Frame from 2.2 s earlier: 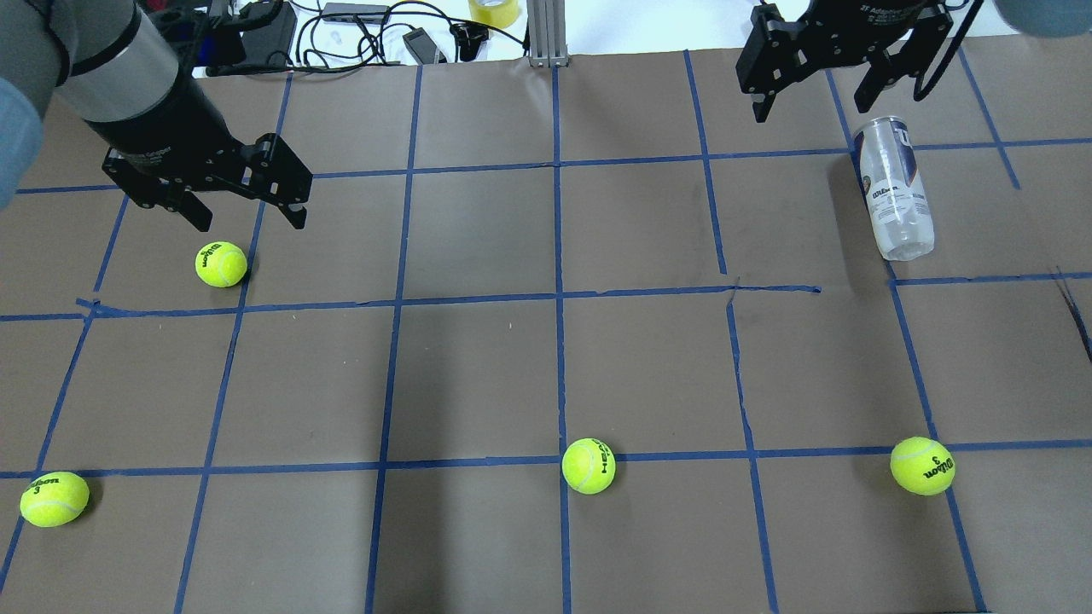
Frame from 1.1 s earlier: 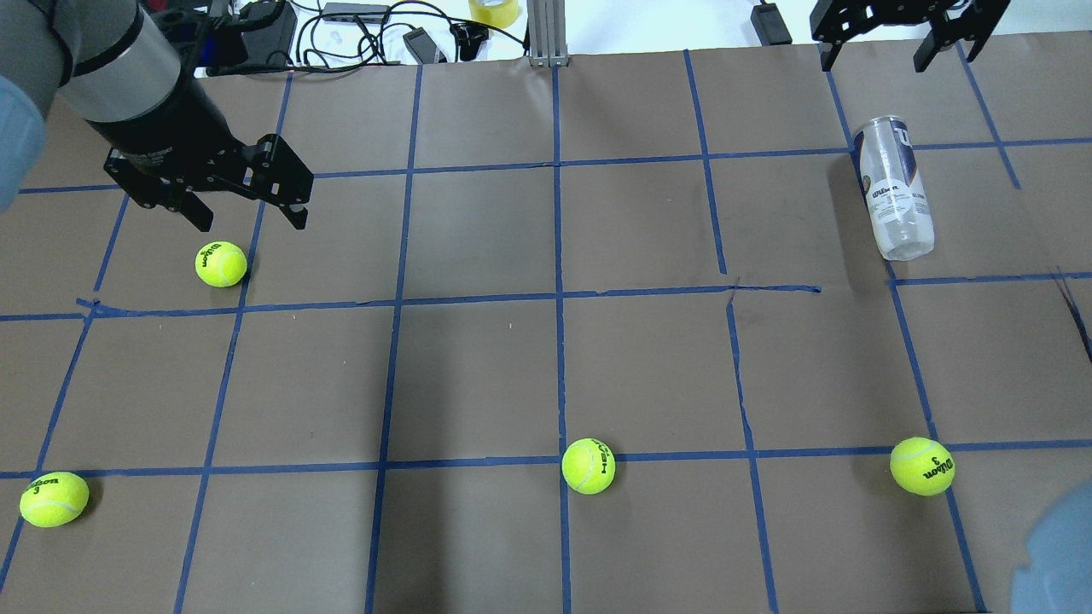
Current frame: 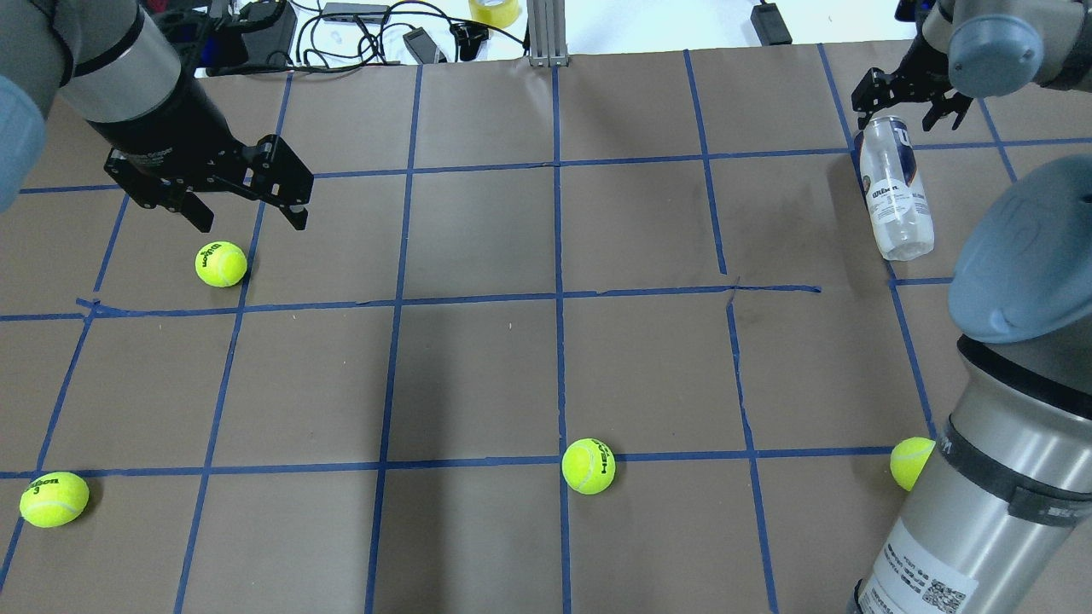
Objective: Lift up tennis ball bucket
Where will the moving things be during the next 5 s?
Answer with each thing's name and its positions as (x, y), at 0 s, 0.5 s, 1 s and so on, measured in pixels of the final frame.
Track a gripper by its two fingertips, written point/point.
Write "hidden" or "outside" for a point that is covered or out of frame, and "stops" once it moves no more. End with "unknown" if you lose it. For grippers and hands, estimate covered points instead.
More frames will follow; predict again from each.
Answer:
clear tennis ball can: (894, 188) (894, 188) (892, 187) (863, 179) (833, 171) (733, 187) (628, 201) (578, 216) (555, 238) (550, 251) (548, 251)
robot's left gripper: (213, 225)/(300, 223) (212, 225)/(300, 222) (215, 228)/(302, 225) (217, 230)/(303, 227) (213, 224)/(299, 221) (190, 214)/(277, 208) (175, 211)/(262, 205) stops
robot's right gripper: (864, 122)/(924, 124) (858, 135)/(914, 138) (853, 141)/(903, 144) (854, 136)/(898, 137) (757, 126)/(802, 113) (635, 177)/(670, 146) (546, 208)/(557, 165) (498, 250)/(495, 207) (492, 261)/(494, 217) (494, 243)/(501, 188) (574, 135)/(595, 77)

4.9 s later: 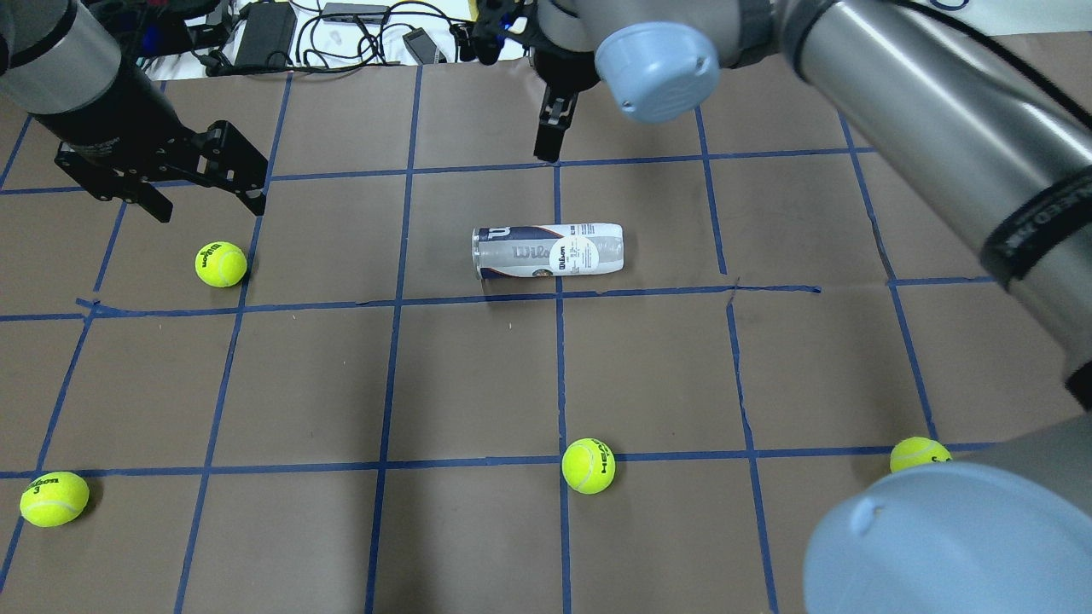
clear tennis ball can: (548, 251) (548, 251) (548, 251) (548, 251) (548, 251) (550, 251) (552, 251) (538, 237) (493, 196) (448, 154) (445, 160)
robot's left gripper: (172, 214)/(258, 208) (211, 201)/(290, 191) (329, 198)/(386, 174) (398, 223)/(441, 192) (443, 244)/(483, 217) (470, 262)/(508, 235) (484, 268)/(523, 242) (501, 250)/(514, 240) (472, 161)/(477, 157) (438, 114)/(441, 111) (443, 138)/(447, 138)
robot's right gripper: (544, 161)/(561, 103) (649, 102)/(681, 45) (710, 104)/(758, 56) (744, 80)/(817, 53) (751, 100)/(840, 88) (750, 86)/(842, 79) (747, 89)/(839, 83) (744, 91)/(835, 86) stops

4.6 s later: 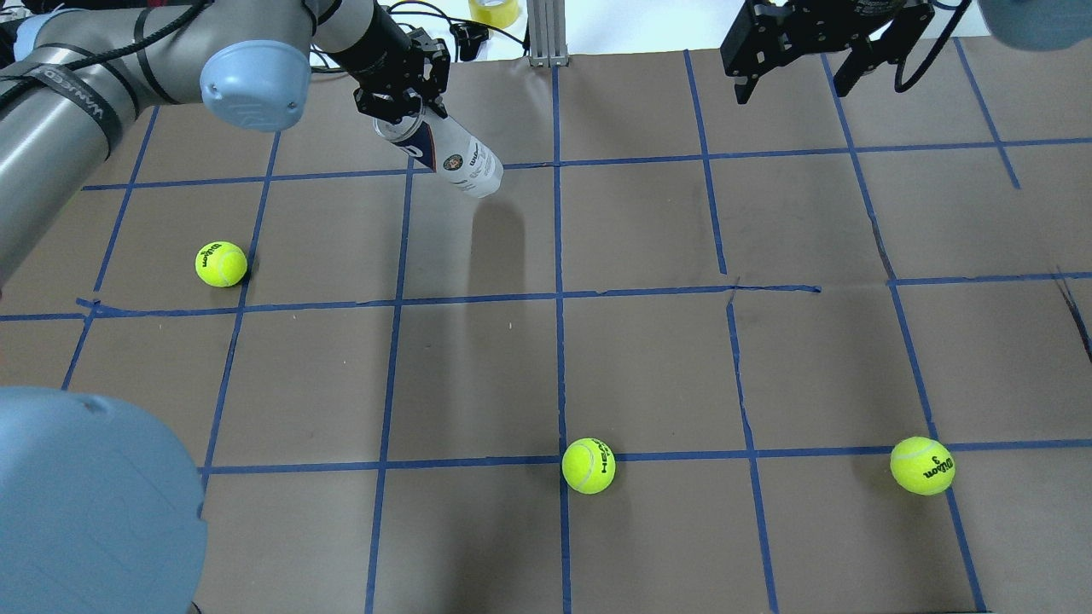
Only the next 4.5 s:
clear tennis ball can: (440, 147) (446, 164) (452, 180) stops
robot's left gripper: (437, 115)/(440, 113) (446, 140)/(450, 140) (461, 158)/(465, 159) (445, 160)/(486, 166) (421, 121)/(490, 126) (311, 81)/(387, 82) (248, 119)/(328, 121) (221, 130)/(306, 133) (204, 161)/(291, 165) (194, 178)/(281, 174)

